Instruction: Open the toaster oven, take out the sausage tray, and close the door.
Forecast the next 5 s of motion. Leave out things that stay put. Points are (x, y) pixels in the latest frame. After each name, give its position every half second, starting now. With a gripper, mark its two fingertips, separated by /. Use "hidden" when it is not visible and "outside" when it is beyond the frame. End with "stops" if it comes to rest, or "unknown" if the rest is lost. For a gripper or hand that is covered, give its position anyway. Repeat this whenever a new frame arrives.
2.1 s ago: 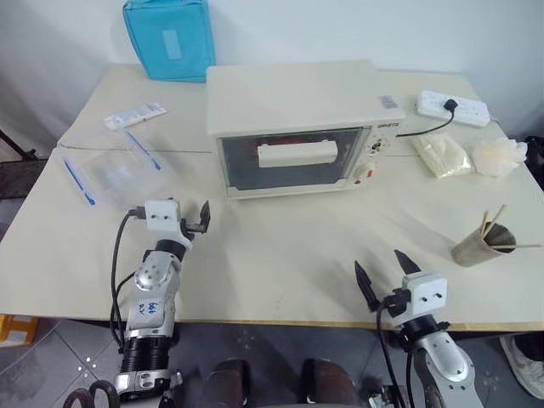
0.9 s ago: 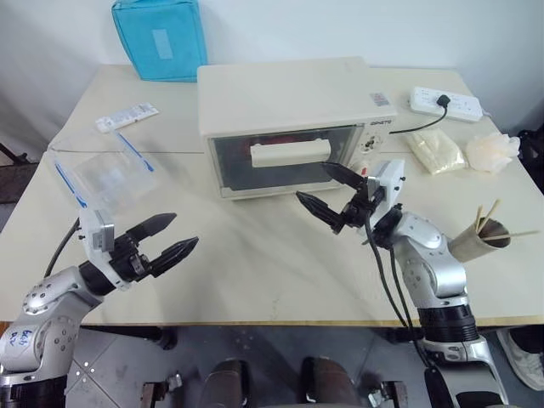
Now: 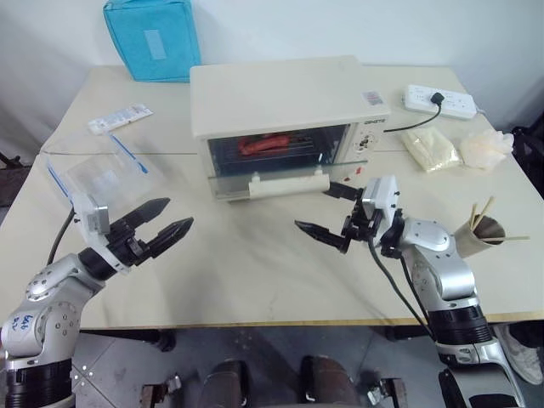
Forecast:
glass oven door with white handle: (286, 180) (287, 190) (292, 204) (295, 217) (293, 225) (288, 227) (283, 226) (278, 226) (275, 224) (281, 224) (286, 224)
metal tray with sausages: (268, 141) (267, 141) (274, 141) (278, 140) (275, 140) (271, 140) (268, 139) (266, 139) (264, 150) (277, 175) (281, 194)
left gripper: (170, 199)/(194, 218) (188, 167)/(194, 172) (227, 187)/(230, 190) (235, 209)/(240, 214) (227, 227)/(233, 234) (215, 212)/(230, 227) (216, 187)/(236, 205) (217, 161)/(243, 183) (222, 152)/(247, 174) (213, 166)/(237, 186) (209, 188)/(224, 199)
right gripper: (294, 221)/(318, 186) (295, 235)/(320, 196) (317, 254)/(343, 219) (326, 251)/(354, 218) (307, 207)/(337, 172) (288, 183)/(306, 151) (283, 170)/(294, 149) (278, 156)/(281, 147) (276, 170)/(276, 165) (290, 201)/(289, 196) (296, 218)/(295, 213)

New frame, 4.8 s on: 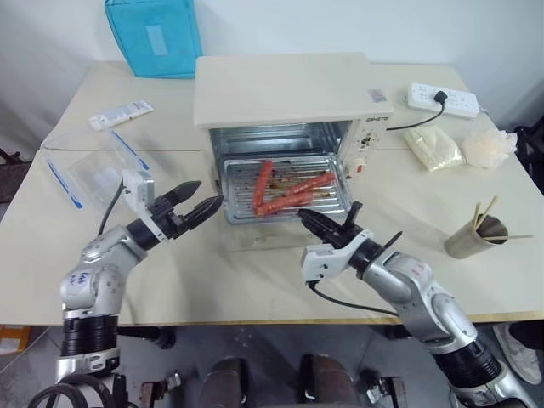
glass oven door with white handle: (285, 224) (288, 224) (288, 224) (289, 224) (287, 224) (287, 223) (291, 208) (296, 166) (294, 157) stops
metal tray with sausages: (286, 189) (274, 201) (265, 207) (246, 215) (199, 221) (146, 226) (123, 227) (154, 230) (210, 244) (260, 251) (310, 258)
left gripper: (201, 182)/(224, 196) (221, 197)/(223, 203) (222, 208)/(220, 212) (205, 220)/(202, 225) (164, 237)/(163, 242) (121, 254)/(121, 260) (102, 262)/(103, 267) (129, 260)/(129, 266) (177, 259)/(176, 264) (224, 251)/(222, 255) (272, 243)/(268, 247)
right gripper: (299, 215)/(298, 210) (292, 224)/(291, 218) (286, 233)/(283, 228) (298, 242)/(304, 215) (317, 249)/(324, 218) (328, 245)/(330, 230) (332, 233)/(332, 227) (342, 216)/(346, 204) (352, 248)/(364, 224) (362, 274)/(381, 243) (371, 300)/(397, 262)

